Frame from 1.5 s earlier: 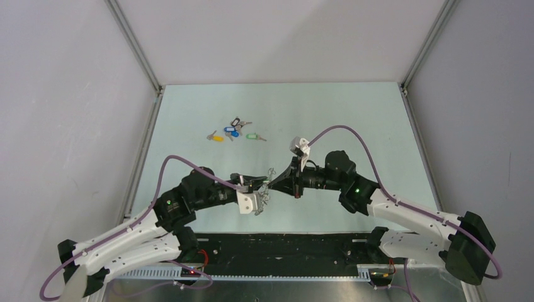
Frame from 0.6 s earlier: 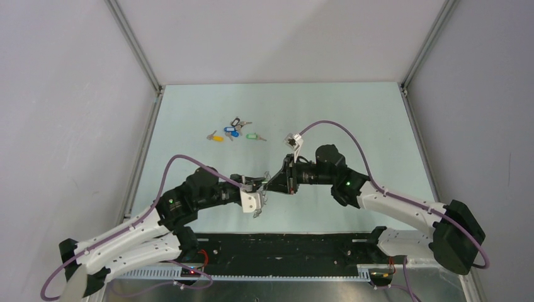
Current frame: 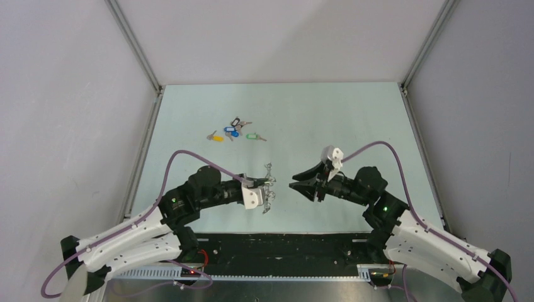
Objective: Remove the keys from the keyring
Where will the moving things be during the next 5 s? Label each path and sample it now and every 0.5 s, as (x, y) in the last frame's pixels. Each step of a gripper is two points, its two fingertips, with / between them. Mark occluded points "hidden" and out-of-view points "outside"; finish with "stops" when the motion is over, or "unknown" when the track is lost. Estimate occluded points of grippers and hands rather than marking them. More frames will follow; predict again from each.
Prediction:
large metal keyring with small rings: (269, 188) (270, 184) (271, 180) (272, 177) (274, 179) (277, 174) (275, 150) (272, 143) stops
key with green tag: (266, 183) (267, 179) (267, 175) (268, 173) (268, 176) (269, 175) (273, 165) (275, 159) stops
key with black tag: hidden hidden hidden (276, 180) (275, 185) (273, 185) (281, 167) (284, 160) (283, 157) stops
robot's left gripper: (269, 181)/(269, 181) (270, 171)/(270, 171) (266, 170)/(266, 170) (268, 173)/(268, 173) (269, 175)/(269, 175) (269, 174)/(269, 174) (262, 159)/(275, 176) (265, 157)/(278, 174) (262, 152)/(270, 161) (266, 151)/(276, 161) (271, 149)/(277, 157)
robot's right gripper: (289, 183)/(292, 177) (290, 190)/(297, 175) (276, 188)/(290, 168) (276, 184)/(286, 163) (272, 186)/(276, 168) (277, 176)/(278, 174) (286, 152)/(286, 150) (285, 141)/(285, 138) stops

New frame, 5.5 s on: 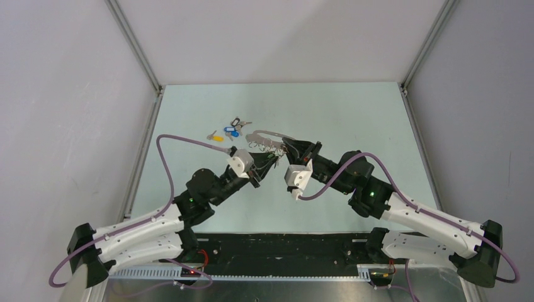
large metal keyring with small rings: (269, 142) (273, 141) (268, 148) (263, 148) (265, 150) (265, 155) (265, 161) (274, 174) (271, 181) stops
key with black tag: (280, 156) (280, 160) (275, 165) (262, 169) hidden hidden hidden hidden hidden hidden hidden
robot's left gripper: (276, 152)/(278, 156) (274, 155)/(274, 155) (269, 159)/(269, 159) (252, 147)/(252, 147) (252, 148)/(252, 148) (252, 146)/(252, 146) (257, 158)/(257, 158) (267, 167)/(267, 167) (269, 170)/(269, 170) stops
robot's right gripper: (281, 141)/(282, 139) (285, 140)/(286, 138) (293, 167)/(303, 157) (298, 172)/(312, 163) (302, 170)/(323, 158) (300, 171)/(319, 157) (288, 166)/(304, 149) (284, 178)/(288, 168) (277, 188)/(278, 180) (271, 185)/(273, 178) (269, 181)/(270, 176)

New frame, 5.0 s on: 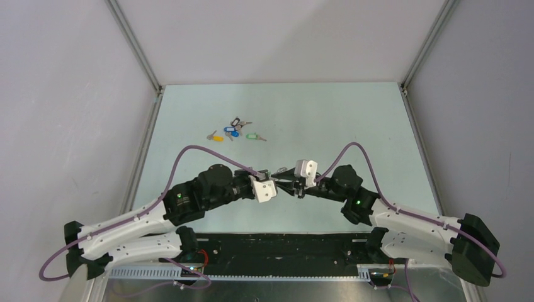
robot's right gripper: (269, 181)/(270, 176) (269, 177)/(269, 177) (274, 174)/(274, 174) (274, 180)/(274, 180) (274, 182)/(274, 182) (275, 178)/(275, 178) (279, 173)/(279, 173) (283, 176)/(284, 171) (277, 183)/(278, 178) (272, 183)/(273, 179) (270, 182)/(270, 182)

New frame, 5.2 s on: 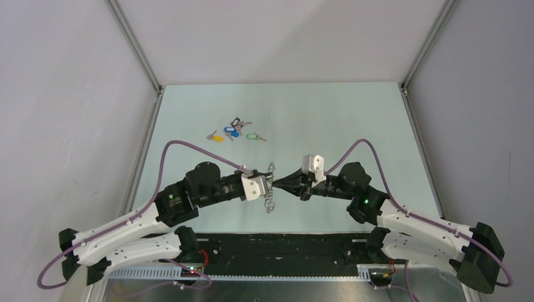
large metal keyring with small rings: (270, 187) (271, 189) (272, 189) (272, 188) (271, 186) (274, 181) (280, 173) (280, 177) (280, 181) stops
robot's right gripper: (272, 183)/(272, 183) (273, 184)/(273, 184) (273, 180)/(273, 180) (274, 178)/(274, 178) (273, 173)/(273, 173) (275, 171)/(275, 171) (284, 172)/(284, 172) (283, 171)/(283, 171) (284, 174)/(284, 174) stops

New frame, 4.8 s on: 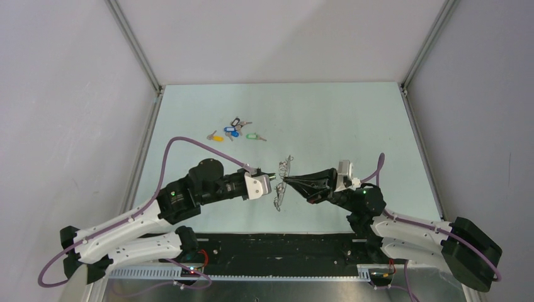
large metal keyring with small rings: (283, 183) (271, 185) (278, 189) (274, 190) (271, 189) (270, 188) (270, 187) (270, 186) (274, 187) stops
key with black tag: (279, 189) (267, 200) hidden hidden hidden hidden hidden hidden hidden (277, 197) hidden
robot's right gripper: (285, 176)/(285, 176) (283, 180)/(284, 175) (279, 180)/(281, 174) (274, 184)/(275, 178) (270, 186)/(271, 183) (270, 185)/(270, 183) (271, 183)/(271, 182) (270, 182)/(270, 181) (270, 181)/(270, 181) (276, 182)/(276, 182) (282, 179)/(282, 179)

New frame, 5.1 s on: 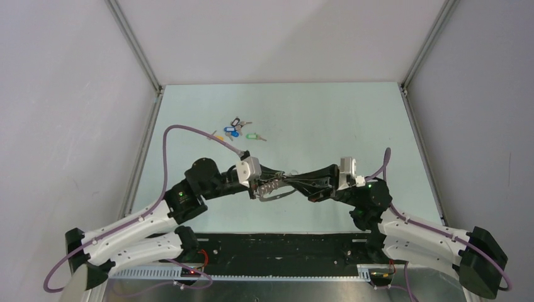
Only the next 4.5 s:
large metal keyring with small rings: (276, 187) (283, 181) (280, 176) (286, 172) (284, 182) (281, 192) (282, 193) (283, 194) (285, 196) (279, 193)
key with green tag: (278, 175) (277, 175) (274, 172) hidden hidden (278, 189) (278, 189) (278, 189) (279, 189) (274, 183)
key with black tag: hidden (280, 189) hidden hidden hidden (279, 204) hidden hidden hidden (268, 194)
robot's left gripper: (285, 174)/(285, 174) (284, 175)/(284, 175) (284, 171)/(284, 171) (288, 177)/(288, 177) (283, 181)/(283, 181) (282, 188)/(282, 188) (281, 188)/(281, 188) (281, 190)/(281, 190) (281, 190)/(281, 190) (279, 186)/(279, 186)
robot's right gripper: (283, 177)/(283, 177) (282, 173)/(282, 173) (278, 166)/(278, 166) (280, 162)/(280, 162) (290, 166)/(292, 163) (296, 172)/(299, 167) (288, 190)/(290, 182) (282, 197)/(282, 191) (283, 190)/(283, 190) (290, 187)/(290, 187)

